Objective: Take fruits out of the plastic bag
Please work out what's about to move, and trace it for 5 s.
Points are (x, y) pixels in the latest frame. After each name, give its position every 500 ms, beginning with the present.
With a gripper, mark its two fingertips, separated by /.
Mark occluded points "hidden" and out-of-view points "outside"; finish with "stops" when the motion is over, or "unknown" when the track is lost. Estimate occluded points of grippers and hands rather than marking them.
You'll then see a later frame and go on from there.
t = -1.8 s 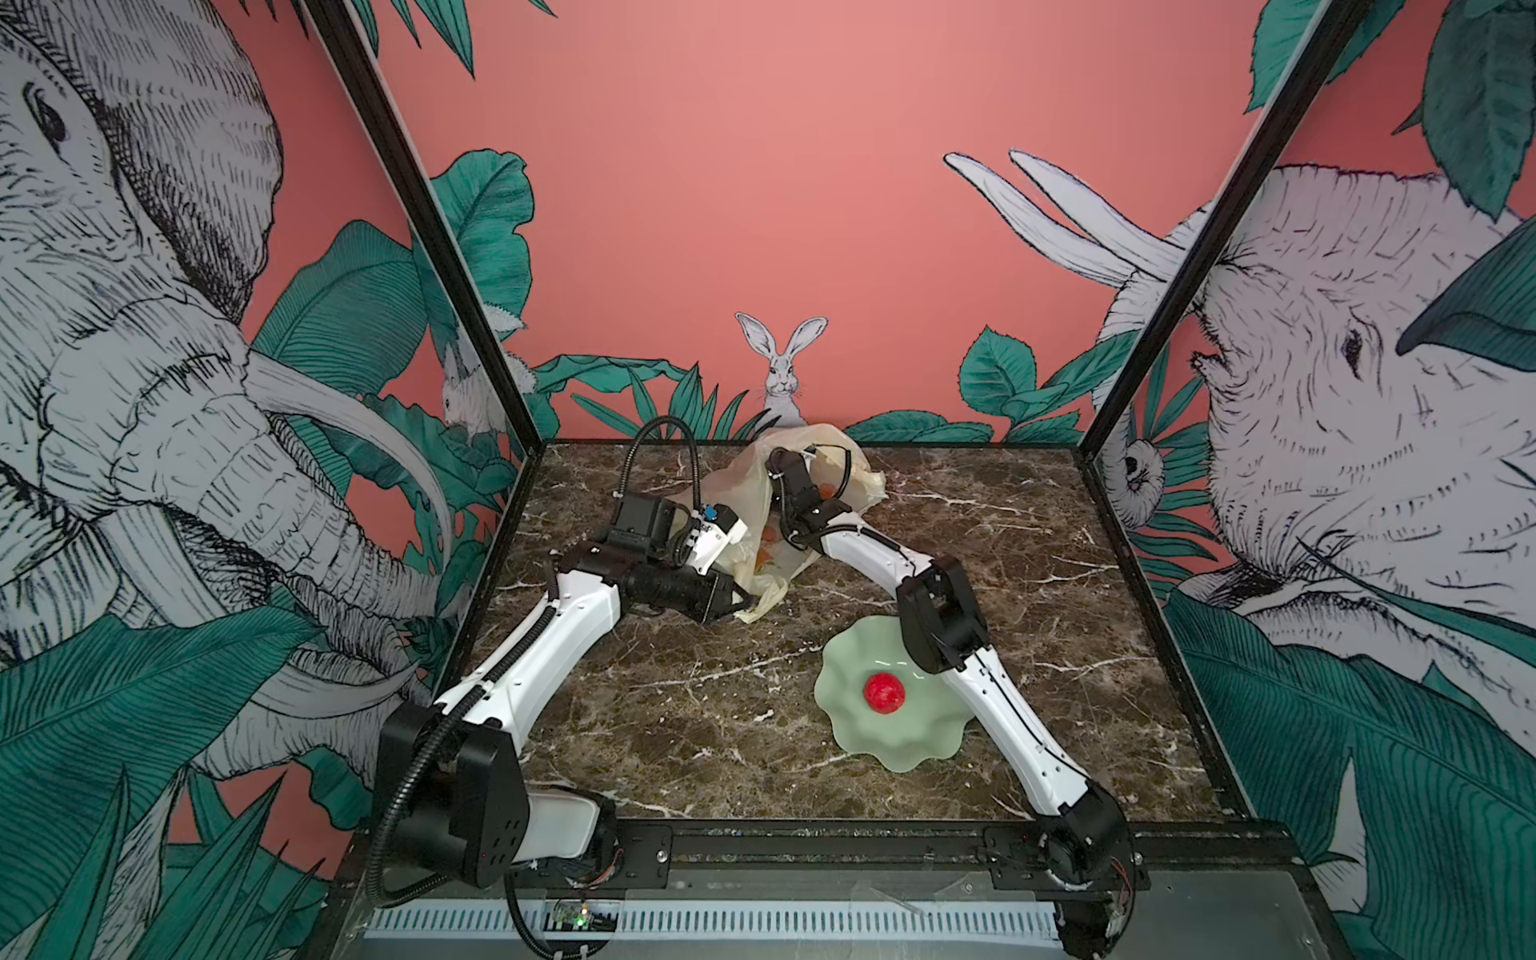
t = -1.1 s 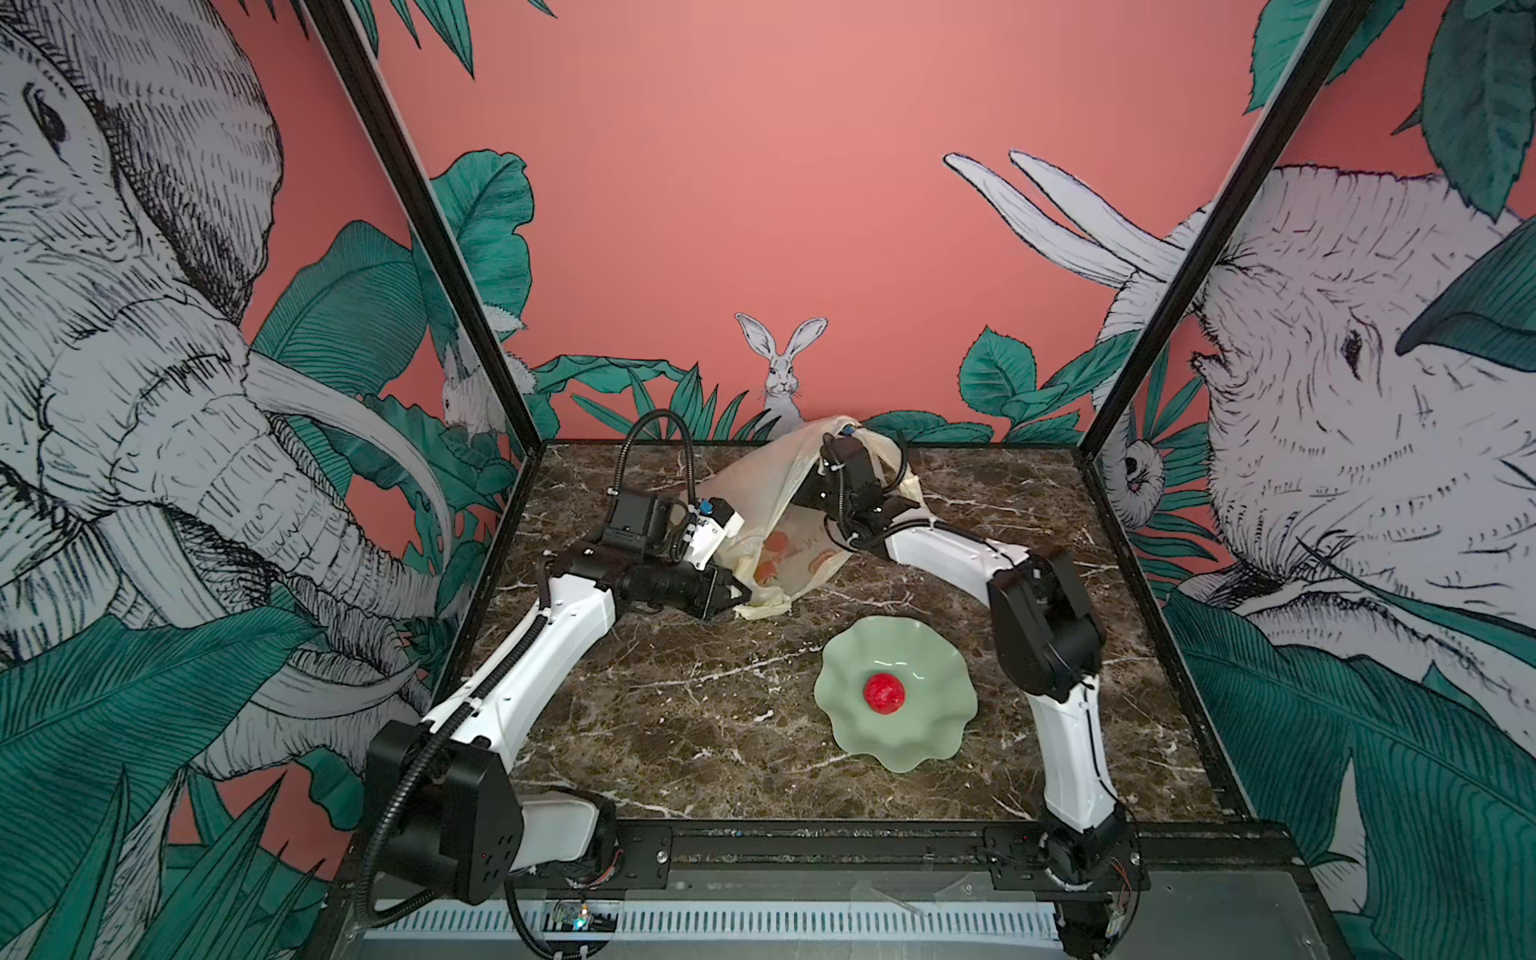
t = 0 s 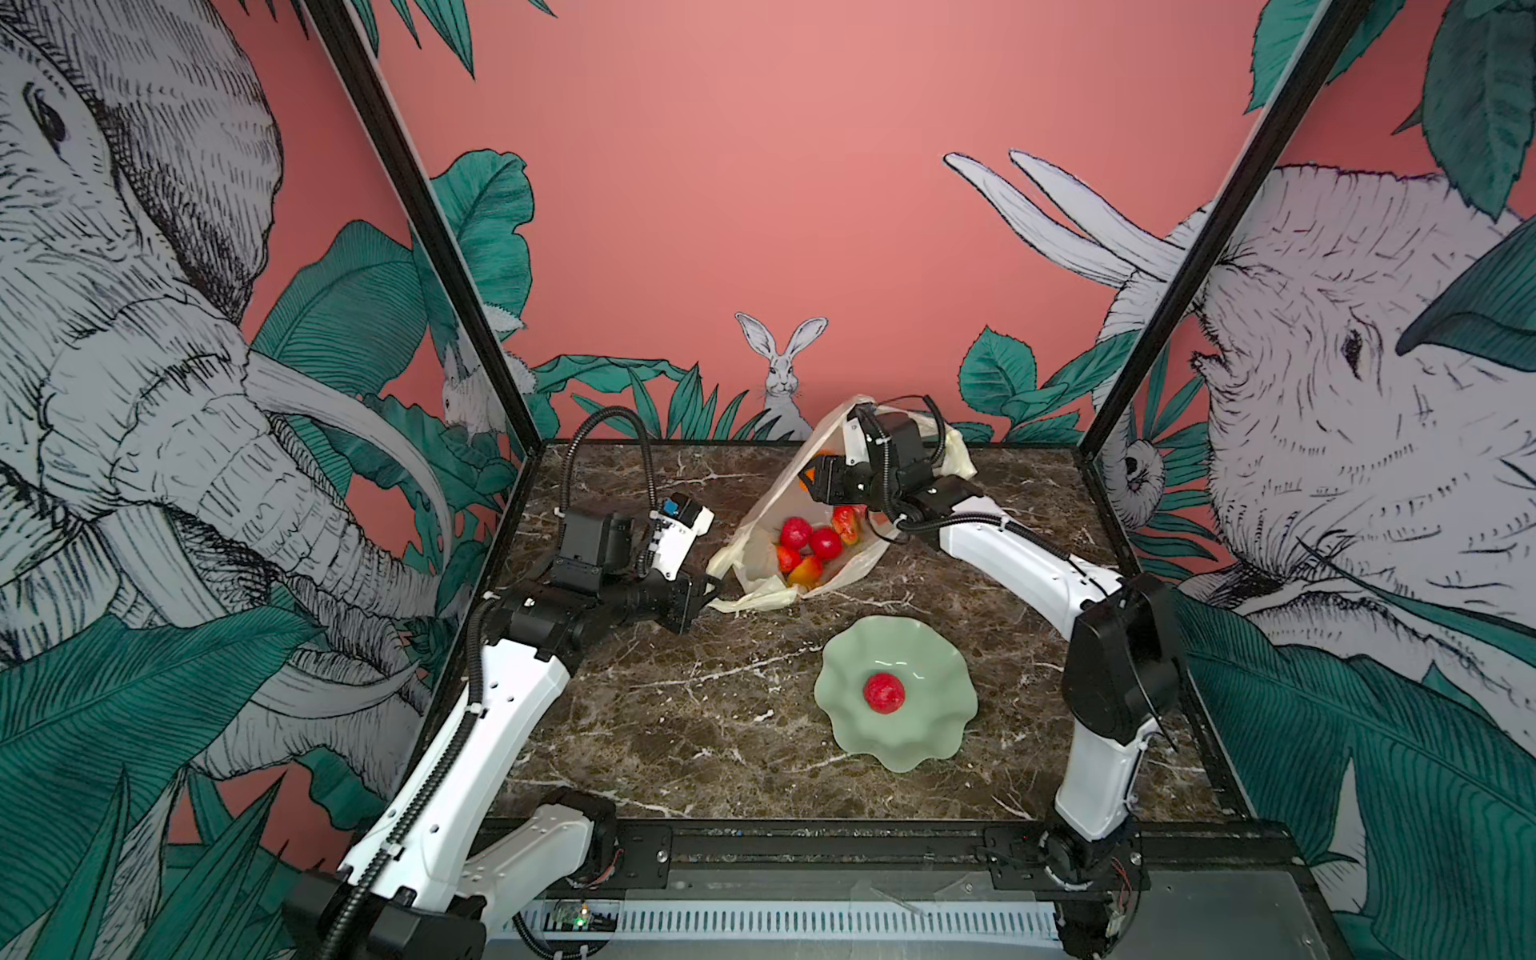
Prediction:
translucent beige plastic bag: (828, 514) (799, 523) (797, 532) (810, 540) (824, 542) (826, 542) (825, 542) (819, 542) (809, 542) (798, 540) (794, 540)
orange: (818, 473) (799, 516) (801, 559) (849, 624) (917, 689) (925, 700) stops
red-yellow mango: (802, 569) (761, 557) (761, 564) hidden hidden hidden hidden hidden hidden hidden hidden
left gripper: (718, 590)/(720, 583) (713, 610)/(715, 602) (717, 612)/(720, 605) stops
right gripper: (811, 490)/(811, 461) (790, 533)/(790, 504) (792, 573)/(796, 542) (837, 641)/(848, 607) (902, 703)/(907, 672) (907, 711)/(913, 682) (900, 706)/(895, 673) (896, 653)/(882, 622) (847, 588)/(829, 562) (842, 605)/(831, 585) (865, 627)/(855, 605)

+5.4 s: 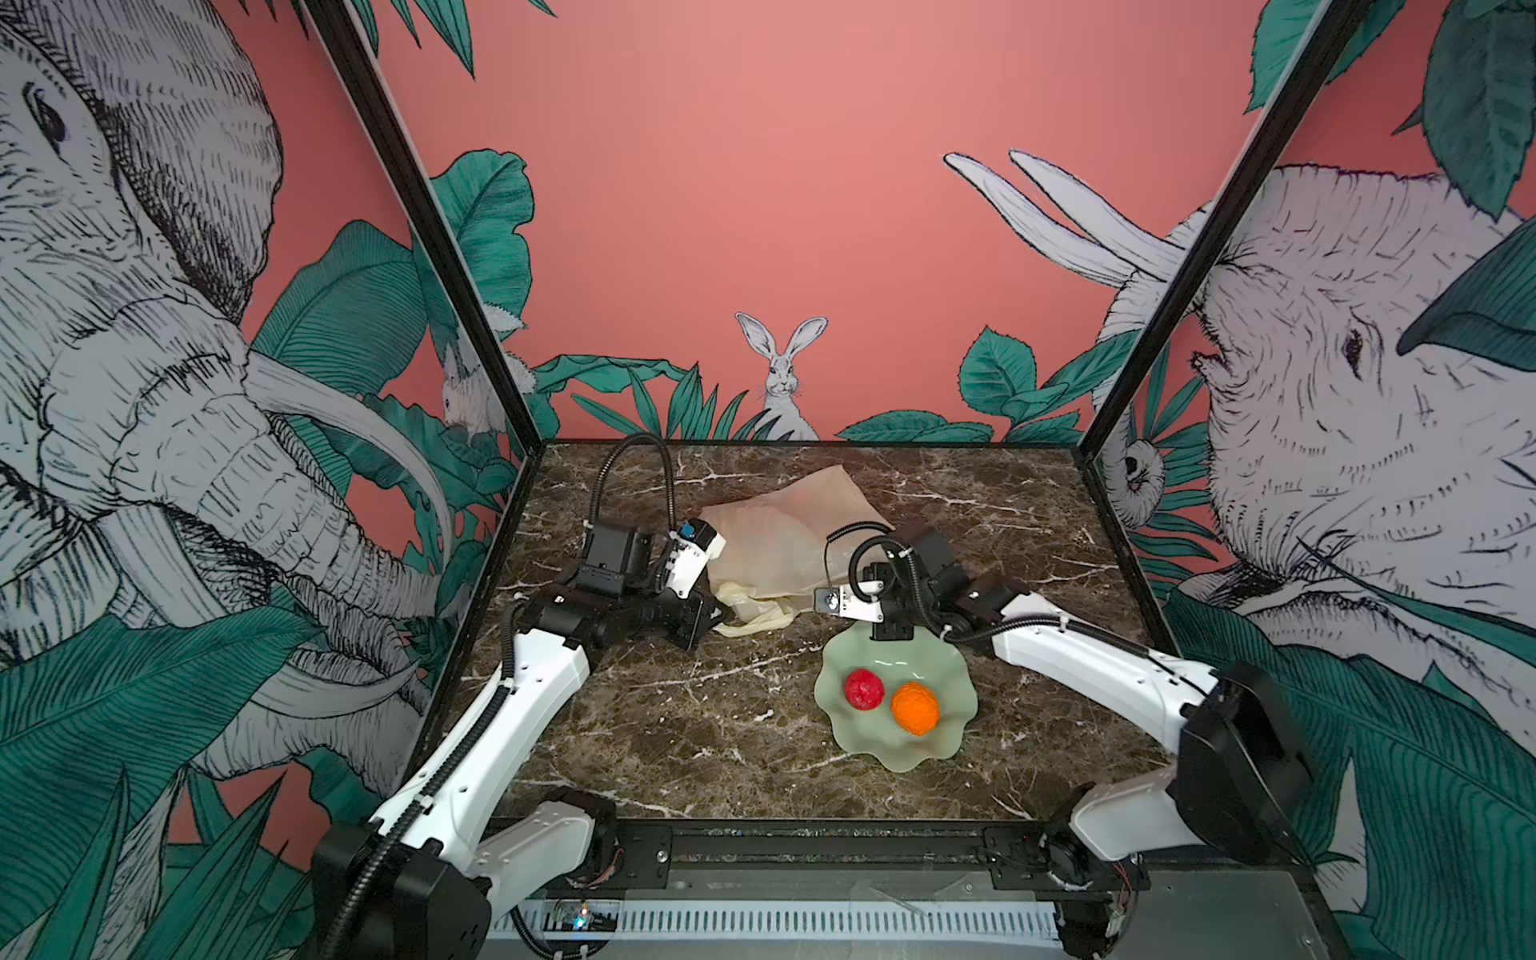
translucent beige plastic bag: (794, 540) (787, 533) (787, 536) (787, 539) (789, 537) (795, 532) (805, 527) (804, 526) (793, 524) (786, 515) (779, 512)
right gripper: (878, 638)/(869, 614) (847, 600)/(838, 578) (847, 579)/(836, 560) (827, 547)/(816, 528) (809, 522)/(797, 501) (820, 550)/(805, 527) (843, 606)/(826, 582) (837, 599)/(822, 577) (799, 553)/(785, 528) (776, 535)/(775, 507) (769, 528)/(771, 502)

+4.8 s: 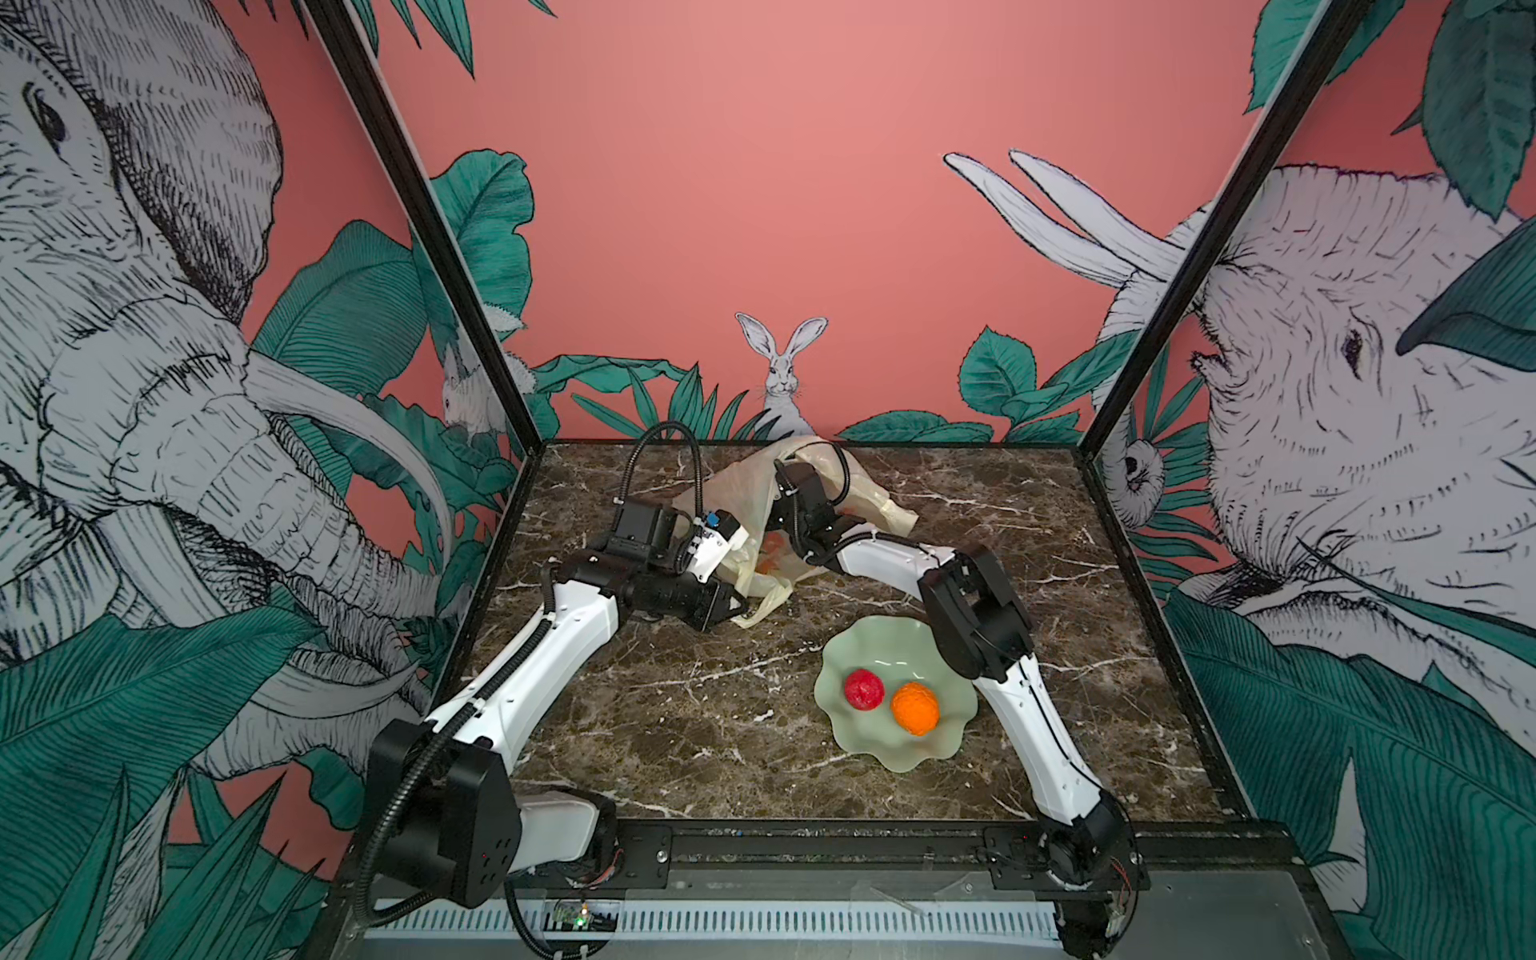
translucent beige plastic bag: (782, 514) (775, 511) (775, 512) (791, 512) (780, 510) (771, 509) (766, 510) (774, 516) (793, 525) (815, 536) (819, 540)
left gripper: (749, 607)/(751, 600) (752, 606)/(754, 599) (754, 605)/(756, 598) (761, 603)/(762, 596) (770, 606)/(770, 598) (776, 609)/(776, 601) (775, 615)/(775, 608) (767, 620)/(767, 613) (759, 627)/(759, 620) (753, 640)/(755, 633) (753, 644)/(755, 637)
right gripper: (770, 528)/(773, 502) (766, 528)/(768, 502) (774, 533)/(777, 506) (792, 526)/(794, 499) (775, 523)/(778, 497) (763, 525)/(765, 498) (755, 526)/(759, 499) (767, 529)/(772, 503) (792, 536)/(797, 510) (816, 544)/(821, 518) (820, 549)/(825, 522)

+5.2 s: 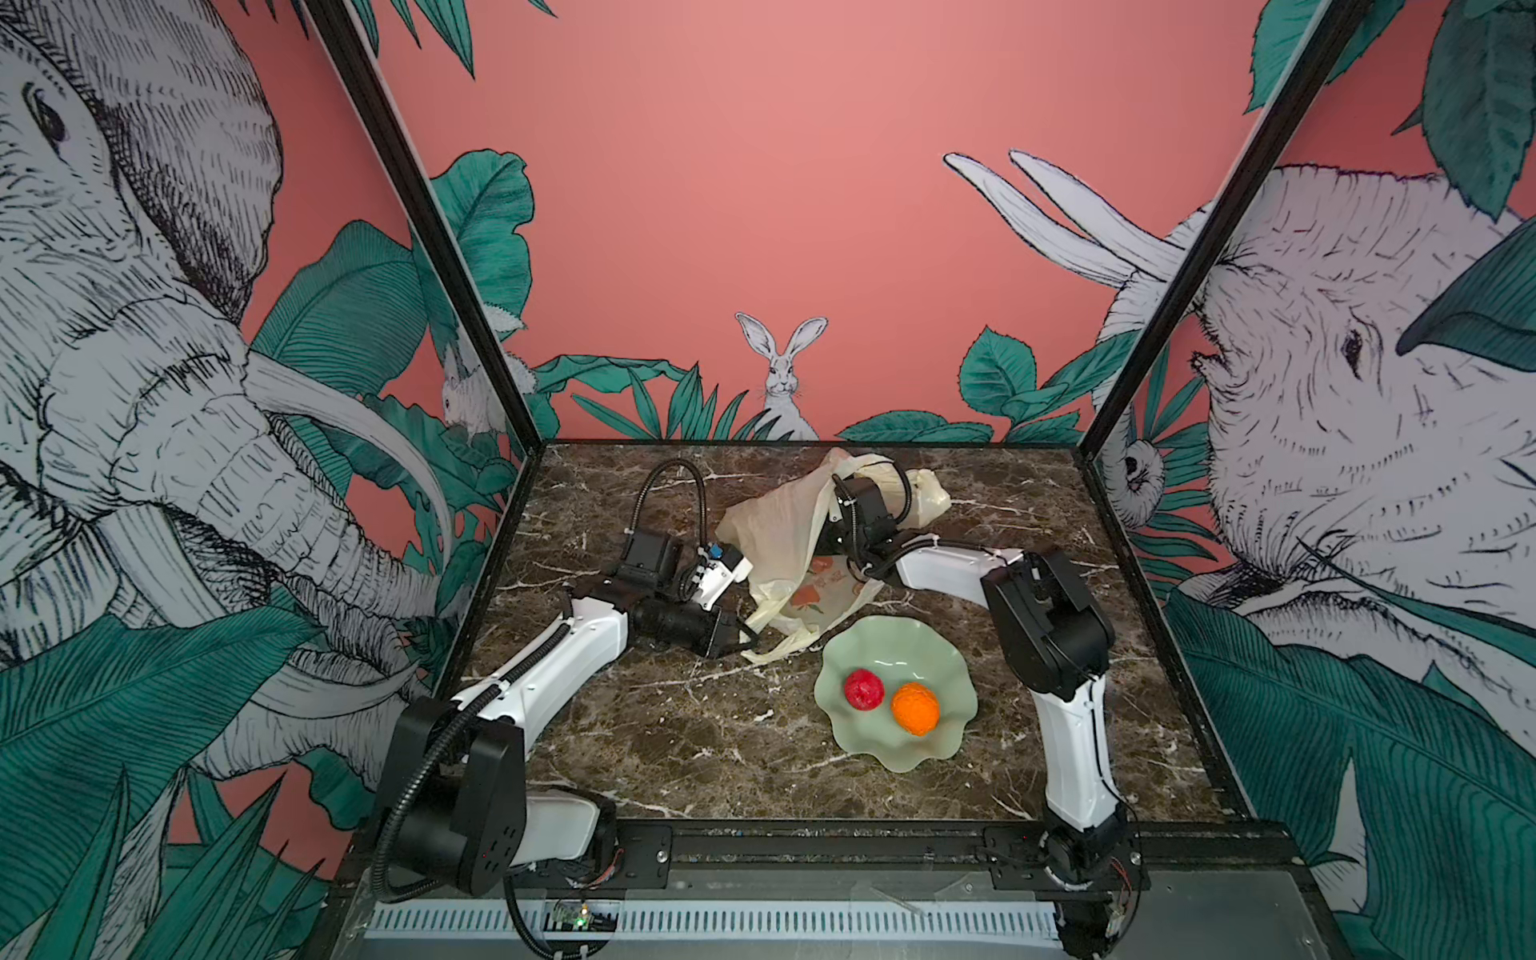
red apple: hidden hidden hidden hidden hidden hidden (835, 595) (835, 618) (825, 658) (850, 686) (885, 699)
left gripper: (754, 643)/(756, 636) (758, 643)/(761, 636) (763, 641)/(766, 634) (763, 641)/(766, 634) (764, 635)/(766, 628) (765, 610)/(765, 603) (760, 599)/(760, 592) (761, 597)/(761, 589) (765, 590)/(765, 583) stops
right gripper: (816, 550)/(821, 523) (811, 547)/(816, 521) (806, 545)/(811, 518) (806, 540)/(811, 514) (813, 545)/(818, 519) (822, 555)/(827, 531) (828, 596)/(831, 568) (830, 634)/(833, 608) (822, 674)/(821, 648) (846, 701)/(842, 676) (878, 716)/(873, 690)

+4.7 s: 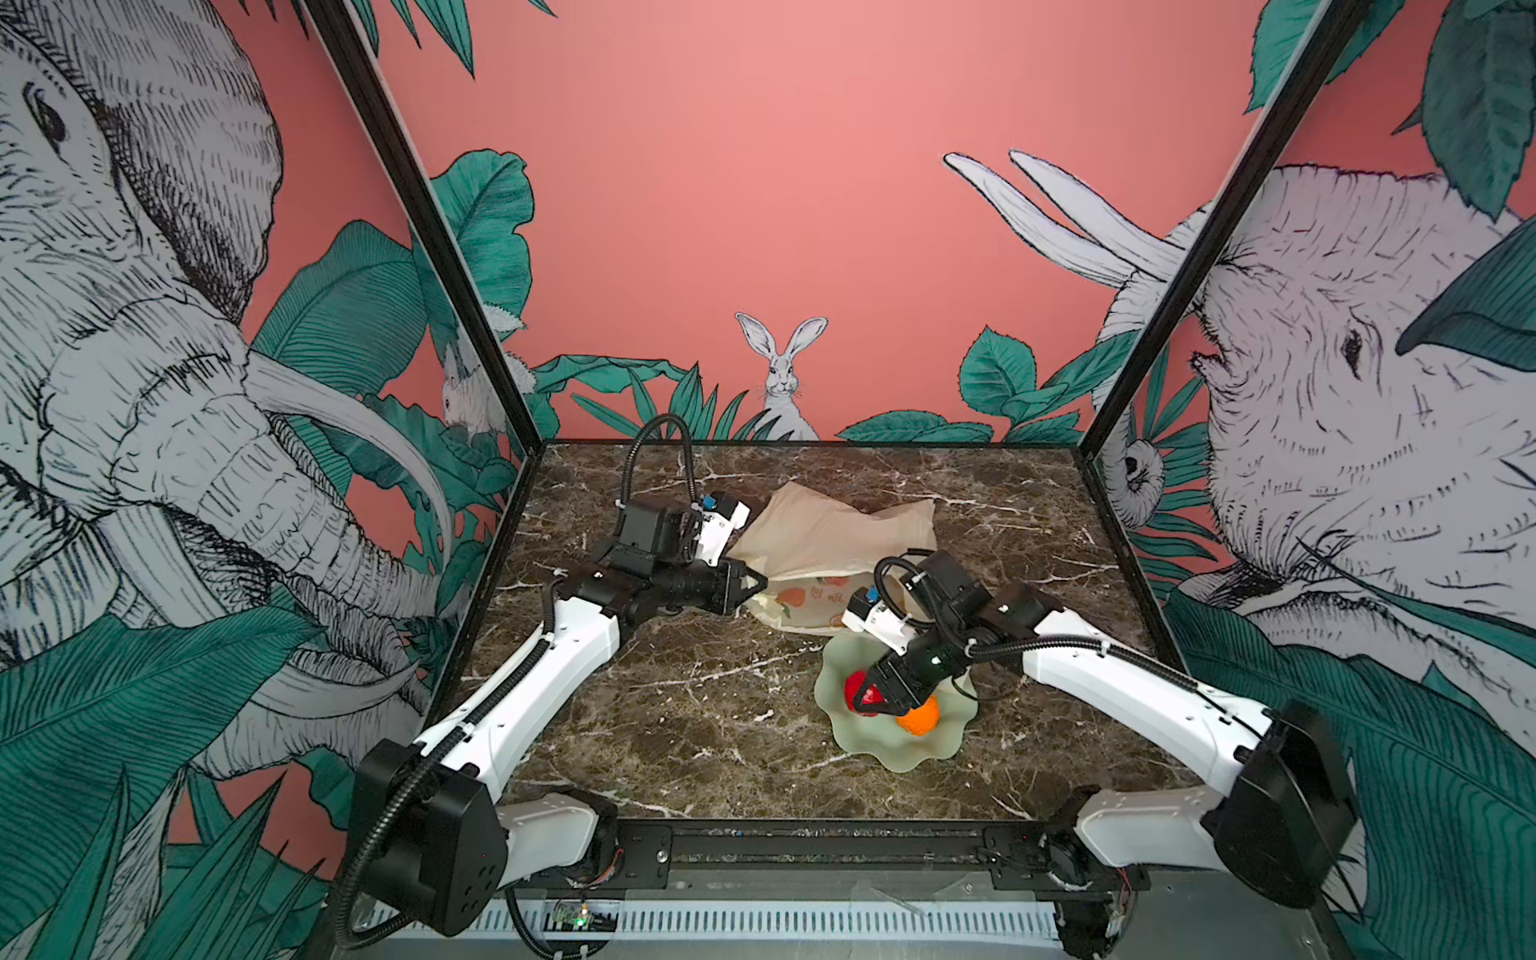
right gripper: (866, 708)/(862, 684) (882, 719)/(876, 693) (882, 730)/(873, 705) (891, 735)/(875, 711) (891, 746)/(868, 720) (889, 762)/(859, 739) (896, 764)/(863, 738) (875, 702)/(846, 678) (847, 626)/(823, 605) (832, 603)/(816, 581) (817, 581)/(808, 557)

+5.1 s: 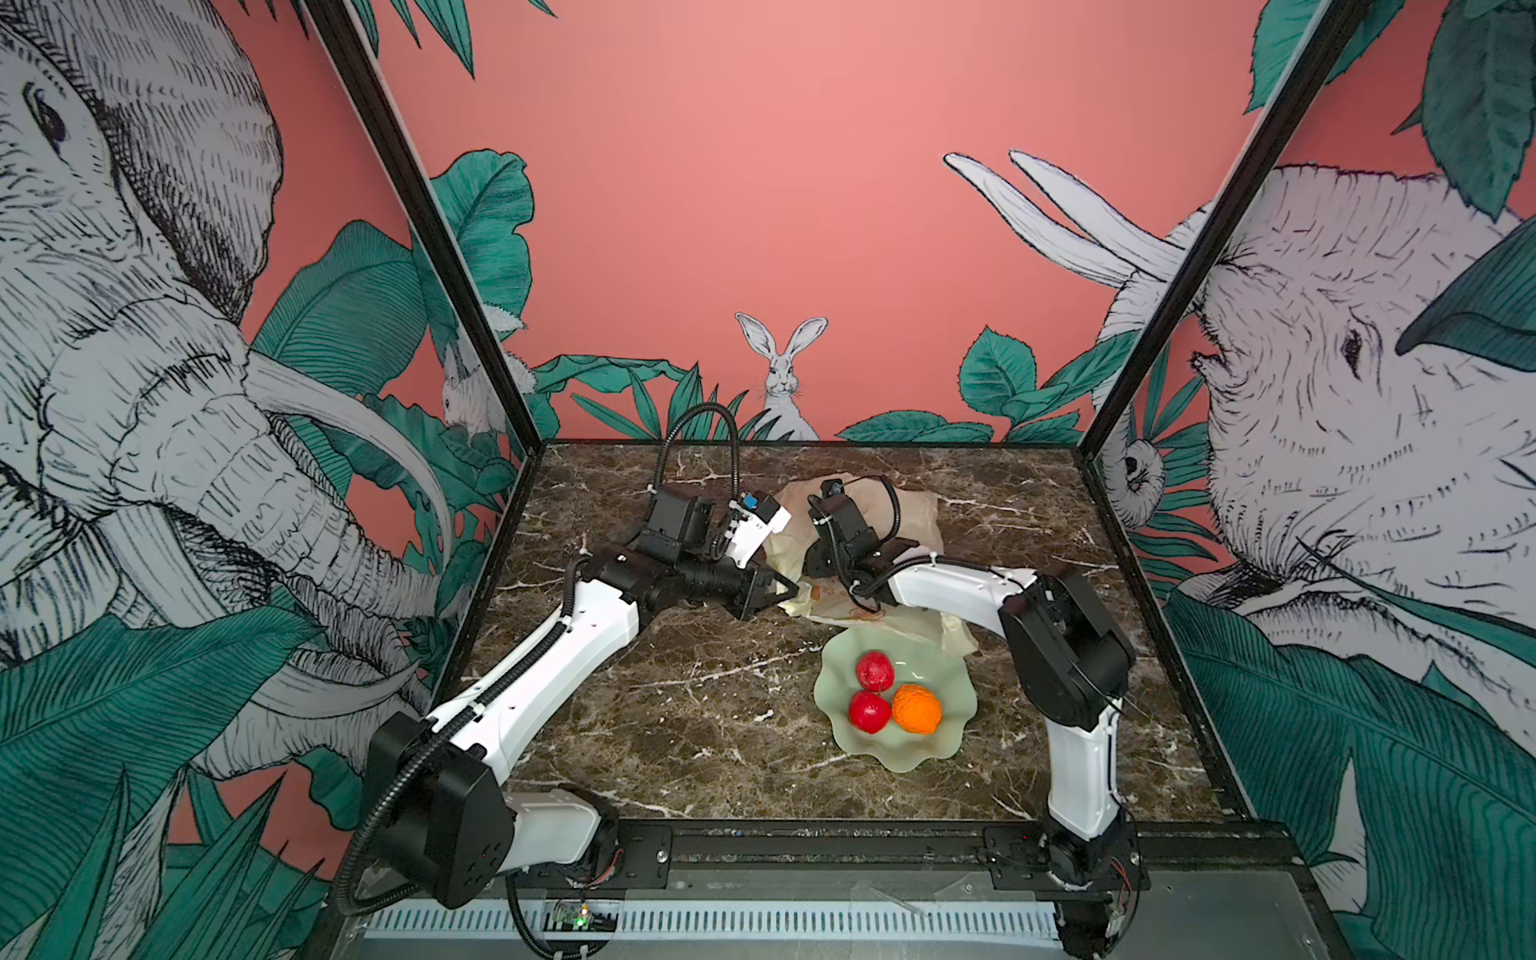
translucent beige plastic bag: (859, 557) (857, 554) (852, 547) (851, 547) (849, 547) (848, 544) (842, 537) (828, 527) stops
right gripper: (814, 576)/(806, 552) (811, 571)/(806, 545) (814, 569)/(809, 542) (820, 563)/(818, 537) (824, 560)/(824, 534) (817, 566)/(817, 538) (810, 564)/(812, 537) (803, 556)/(808, 529) (810, 562)/(815, 535) (823, 563)/(829, 535) (840, 571)/(847, 542)

